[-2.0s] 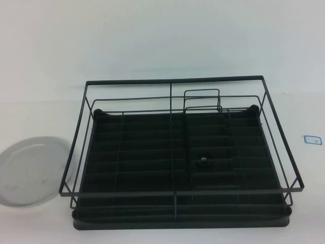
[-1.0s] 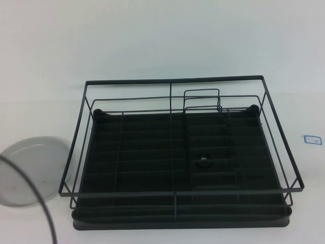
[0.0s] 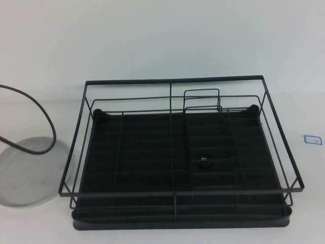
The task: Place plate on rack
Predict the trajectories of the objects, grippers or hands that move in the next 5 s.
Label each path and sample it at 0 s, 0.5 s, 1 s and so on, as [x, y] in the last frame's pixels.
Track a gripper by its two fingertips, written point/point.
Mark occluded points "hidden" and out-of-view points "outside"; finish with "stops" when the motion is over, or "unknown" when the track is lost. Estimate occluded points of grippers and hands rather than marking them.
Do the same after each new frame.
grey round plate: [32, 171] [32, 171] [32, 171] [29, 167] [25, 159] [12, 148] [9, 106] [60, 71] [143, 100] [172, 112] [175, 112]
robot's left gripper: outside outside outside outside outside outside outside outside [90, 68]/[90, 68] [125, 82]/[125, 82] [128, 81]/[128, 81]
robot's right gripper: outside outside outside outside outside outside outside [315, 150]/[316, 150] [291, 85]/[296, 84] [237, 97]/[244, 99] [228, 100]/[234, 102]

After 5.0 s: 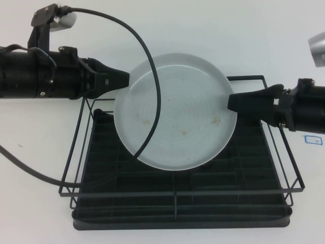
grey round plate: [175, 112] [181, 105] [189, 95] [209, 67] [219, 55] [217, 50] [207, 57] [207, 52] [206, 55] [204, 70] [202, 89]
robot's left gripper: [128, 81]/[128, 81] [135, 76]/[137, 76] [138, 62]/[144, 68] [81, 53]/[81, 53] [45, 106]/[45, 106] [48, 102]/[48, 102] [48, 99]/[48, 99] [48, 98]/[48, 98] [50, 97]/[51, 97] [52, 87]/[52, 87] [54, 88]/[54, 88]
robot's right gripper: [228, 100]/[234, 102] [232, 96]/[234, 96] [233, 65]/[234, 65] outside [244, 18]/[245, 16] [239, 10]/[240, 8] [222, 22]/[223, 20] [229, 9]/[230, 8] [221, 16]/[221, 14] [223, 28]/[224, 26] [217, 62]/[217, 60]

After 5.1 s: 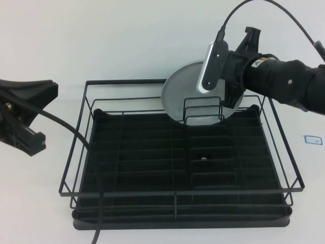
robot's left gripper: [54, 88]/[54, 88] [54, 88]/[54, 88] [55, 84]/[56, 84] [30, 66]/[30, 67] outside [15, 172]/[15, 172] [24, 179]/[24, 179] [37, 182]/[37, 182] [44, 180]/[44, 180] [29, 154]/[29, 154] [19, 206]/[19, 206]
robot's right gripper: [217, 64]/[217, 63] [219, 64]/[223, 58] [220, 53]/[239, 35] outside outside outside outside stops

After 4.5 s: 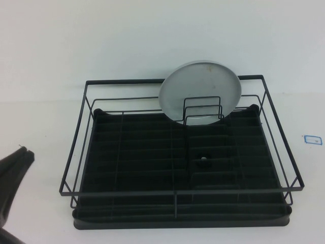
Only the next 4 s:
robot's left gripper: [29, 154]/[29, 154] [19, 206]/[19, 206] outside outside stops

